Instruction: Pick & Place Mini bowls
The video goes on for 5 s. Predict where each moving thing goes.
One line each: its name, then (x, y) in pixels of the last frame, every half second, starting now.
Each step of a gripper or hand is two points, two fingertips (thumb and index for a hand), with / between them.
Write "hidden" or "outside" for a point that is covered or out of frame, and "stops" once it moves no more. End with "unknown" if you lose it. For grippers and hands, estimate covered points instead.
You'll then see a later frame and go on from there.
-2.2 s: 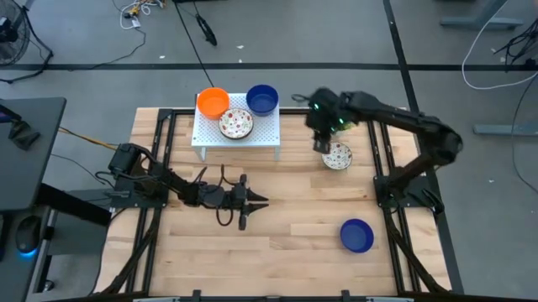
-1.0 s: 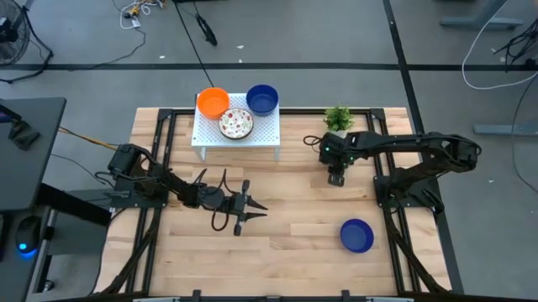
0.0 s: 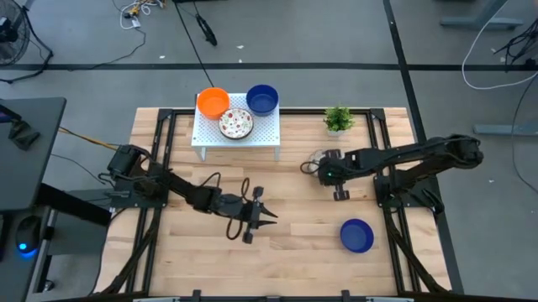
white floral-patterned mini bowl: (323, 164) (297, 198) (291, 202) (287, 204) (282, 194) (261, 155) (238, 116) (237, 120) stops
robot's left gripper: (278, 217)/(277, 222) (281, 206)/(278, 217) (285, 206)/(279, 219) (279, 217)/(279, 218) (279, 216)/(278, 217) (265, 166)/(265, 166) (240, 129)/(240, 130) (241, 129)/(241, 129) (243, 131)/(243, 132) (242, 130)/(243, 134) (240, 129)/(243, 139)
robot's right gripper: (326, 178)/(326, 178) (309, 208)/(309, 208) (302, 214)/(302, 214) (300, 214)/(300, 213) (292, 213)/(287, 200) (303, 208)/(301, 198) (305, 204)/(304, 197) stops

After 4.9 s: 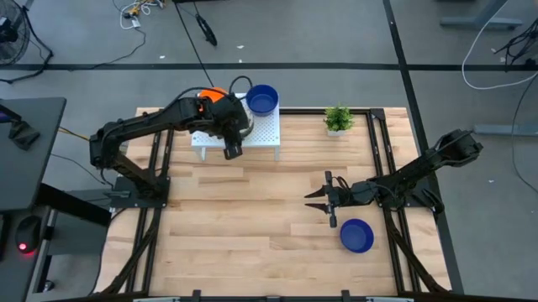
blue mini bowl: (356, 236) (356, 236) (356, 236) (356, 236) (356, 236) (356, 236) (356, 236) (356, 234) (319, 214) (274, 140) (262, 98)
robot's left gripper: (241, 130)/(244, 140) (240, 133)/(240, 134) (242, 133)/(242, 133) (243, 141)/(243, 142) (247, 188)/(247, 188) (243, 214)/(243, 215) (245, 220)/(245, 220) stops
robot's right gripper: (305, 204)/(305, 198) (305, 204)/(305, 198) (305, 204)/(305, 198) (305, 205)/(305, 198) (307, 212)/(305, 205) (311, 242)/(308, 232) (358, 263)/(355, 248) (355, 256)/(353, 248) (334, 244)/(334, 244) (270, 155)/(270, 155) (266, 108)/(266, 108)

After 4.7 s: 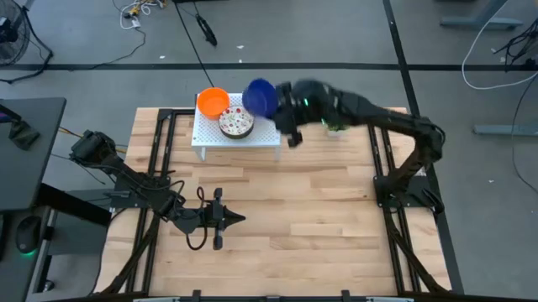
human hand: outside (301, 300)/(295, 294) (298, 299)/(292, 282) (296, 298)/(287, 280) (303, 300)/(293, 280) outside outside outside outside outside outside
robot's left gripper: (246, 218)/(246, 219) (246, 217)/(246, 217) (248, 212)/(248, 213) (248, 214)/(248, 215) (248, 214)/(248, 215) (248, 215)/(248, 216) (248, 211)/(249, 212) (252, 197)/(252, 198) (253, 198)/(253, 199) (253, 201)/(253, 201) (241, 181)/(241, 181)
robot's right gripper: (266, 119)/(266, 119) (273, 112)/(273, 112) (272, 107)/(272, 107) (271, 107)/(269, 103) (274, 108)/(270, 98) (295, 145)/(294, 144) (323, 160)/(323, 160) (326, 164)/(326, 164) (328, 175)/(328, 175) (335, 170)/(335, 170) (336, 168)/(336, 168)

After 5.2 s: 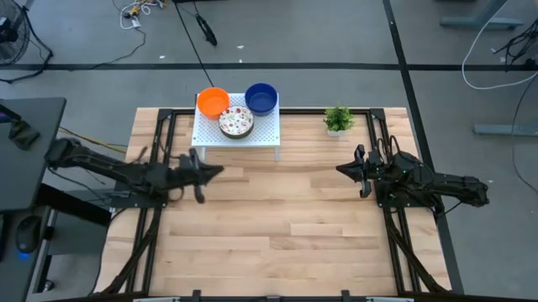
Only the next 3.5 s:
robot's left gripper: (225, 169)/(225, 169) (206, 161)/(206, 161) (210, 173)/(210, 173) stops
robot's right gripper: (336, 168)/(336, 168) (336, 168)/(336, 168) (336, 169)/(336, 168) (336, 169)/(336, 168) (337, 177)/(337, 177) stops

